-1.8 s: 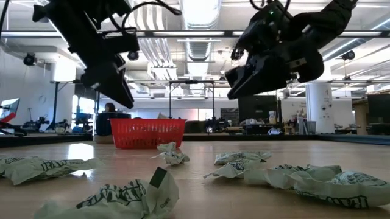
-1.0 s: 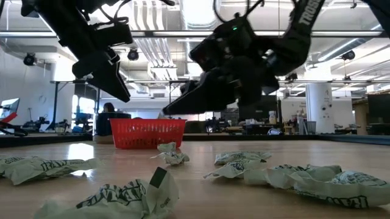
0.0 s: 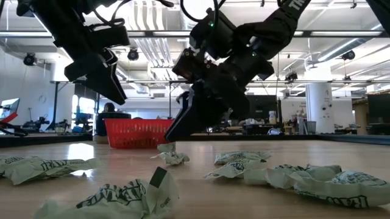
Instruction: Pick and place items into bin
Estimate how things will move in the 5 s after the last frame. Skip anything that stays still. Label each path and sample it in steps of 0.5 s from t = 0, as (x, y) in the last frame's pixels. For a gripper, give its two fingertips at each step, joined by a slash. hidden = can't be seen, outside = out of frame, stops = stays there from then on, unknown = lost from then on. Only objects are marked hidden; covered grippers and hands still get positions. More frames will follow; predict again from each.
crumpled paper packet: (167, 148) (167, 148) (177, 148) (191, 148) (201, 148) (203, 149) (203, 149) (205, 147) (206, 147) (194, 134) (180, 118)
robot's left gripper: (124, 97)/(122, 101) (121, 97)/(120, 101) (120, 87)/(118, 90) (118, 75)/(116, 76) (118, 73)/(116, 75) (117, 74)/(115, 75) (118, 73)/(116, 75) (116, 76)/(115, 78) stops
robot's right gripper: (169, 140)/(167, 139) (158, 127)/(157, 125) (161, 127)/(161, 124) (174, 149)/(173, 144) (202, 140)/(200, 137) (204, 152)/(200, 150) (200, 149)/(196, 147) (198, 148)/(194, 145) (201, 158)/(197, 154) (200, 154)/(200, 154) (164, 94)/(164, 94)

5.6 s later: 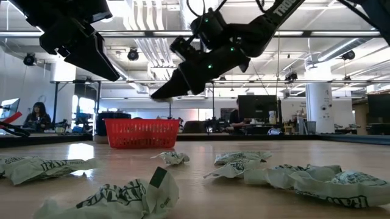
crumpled paper packet: (162, 99) (161, 105) (160, 112) (160, 119) stops
crumpled paper packet: (3, 159) (3, 159) (3, 159) (3, 159) (2, 156) (22, 134) (110, 71) (128, 84) (138, 92) hidden hidden
robot's left gripper: (118, 76)/(116, 78) (119, 74)/(117, 76) (96, 94)/(84, 92) (41, 127)/(8, 122) (11, 168)/outside (16, 141)/(14, 141) (118, 55)/(118, 55) (129, 82)/(129, 82) (136, 88)/(136, 89) (137, 89)/(138, 92) (139, 83)/(141, 88)
robot's right gripper: (152, 96)/(152, 96) (149, 98)/(149, 98) (183, 106)/(176, 107) (225, 132)/(214, 134) (229, 135)/(219, 138) (228, 135)/(219, 137) (221, 132)/(213, 134) (222, 136)/(215, 138) (220, 136)/(214, 137) (220, 136)/(215, 137) (258, 136)/(245, 141)

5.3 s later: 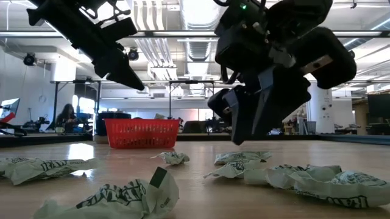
crumpled paper packet: (242, 158) (241, 158) (232, 158) (224, 149) (206, 136) (181, 124) (155, 113) hidden hidden hidden hidden
robot's left gripper: (139, 82)/(141, 87) (139, 83)/(141, 87) (139, 83)/(141, 87) (139, 83)/(141, 87) (136, 59)/(135, 58) (101, 57)/(84, 49) (79, 71)/(56, 61) (72, 71)/(47, 59) (63, 113)/(29, 106) (53, 156)/(12, 156) (27, 163)/(17, 163)
robot's right gripper: (256, 136)/(239, 141) (258, 137)/(234, 144) (252, 162)/(232, 162) (240, 163)/(237, 163) (194, 96)/(194, 96) (174, 75)/(174, 75) (155, 105)/(155, 105) (156, 103)/(157, 103) (187, 101)/(180, 104) (207, 104)/(197, 107) (215, 112)/(206, 115)

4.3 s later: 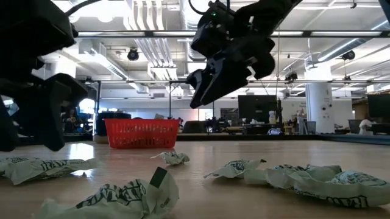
crumpled paper packet: (13, 166) (13, 167) (11, 156) (96, 84) (132, 89) hidden hidden hidden hidden hidden hidden
crumpled paper packet: (173, 158) (173, 158) (173, 158) (173, 158) (173, 158) (173, 158) (173, 158) (172, 156) (169, 151) (166, 145) (163, 119)
robot's left gripper: (58, 147)/(20, 148) (42, 158)/(13, 159) (32, 161)/(32, 161) (113, 73)/(113, 73) (134, 91)/(134, 91) (137, 100)/(138, 103) (142, 91)/(143, 93) (133, 47)/(130, 43) (124, 32)/(118, 25) (123, 33)/(117, 27) (111, 47)/(102, 41)
robot's right gripper: (202, 102)/(192, 105) (212, 108)/(202, 111) (221, 117)/(212, 121) (219, 107)/(211, 110) (235, 114)/(225, 118) (251, 123)/(239, 127) (220, 81)/(205, 84) (185, 113)/(172, 112) (177, 163)/(167, 161) (172, 149)/(172, 149) (154, 93)/(154, 93)

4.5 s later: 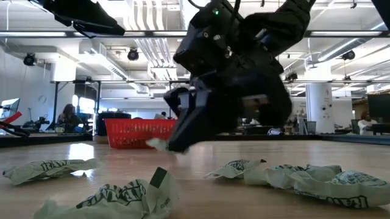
crumpled paper packet: (166, 145) (163, 119) (159, 92) (156, 118) stops
long crumpled paper packet: (50, 169) (50, 169) (50, 169) (50, 169) (50, 169) (50, 169) (50, 169) (61, 169) (82, 143) (129, 71) (130, 101)
robot's left gripper: (123, 33)/(117, 27) (111, 47)/(102, 41) (99, 61)/(87, 55) (94, 67)/(81, 59) (92, 110)/(74, 106) (94, 131)/(74, 129) (101, 137)/(76, 134) (93, 171)/(73, 174) (97, 146)/(96, 146) (133, 69)/(133, 69) (132, 100)/(132, 100)
robot's right gripper: (172, 149)/(172, 149) (154, 93)/(154, 93) (159, 93)/(159, 93) (150, 100)/(150, 101) (169, 103)/(164, 105) (203, 91)/(193, 96) (237, 83)/(225, 89) (246, 68)/(235, 74) (248, 70)/(237, 75) (246, 81)/(237, 84) (246, 81)/(237, 84)

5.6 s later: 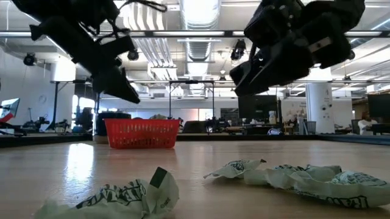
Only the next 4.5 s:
crumpled paper packet: (235, 169) (233, 166) (230, 163) (217, 144) (170, 82) (161, 97) hidden hidden hidden hidden
robot's left gripper: (135, 95)/(137, 100) (138, 72)/(137, 73) (134, 68)/(132, 67) (133, 67)/(131, 66) (117, 66)/(110, 62) (105, 58)/(94, 50) (101, 78)/(89, 73) (120, 71)/(90, 59) (150, 84)/(101, 64) (157, 150)/(110, 146)
robot's right gripper: (251, 87)/(238, 93) (262, 117)/(235, 124) (249, 163)/(225, 164) (232, 151)/(232, 151) (173, 78)/(173, 78) (164, 105)/(164, 105) (158, 108)/(159, 108) (199, 87)/(190, 92) (249, 57)/(239, 62) (273, 48)/(261, 54)

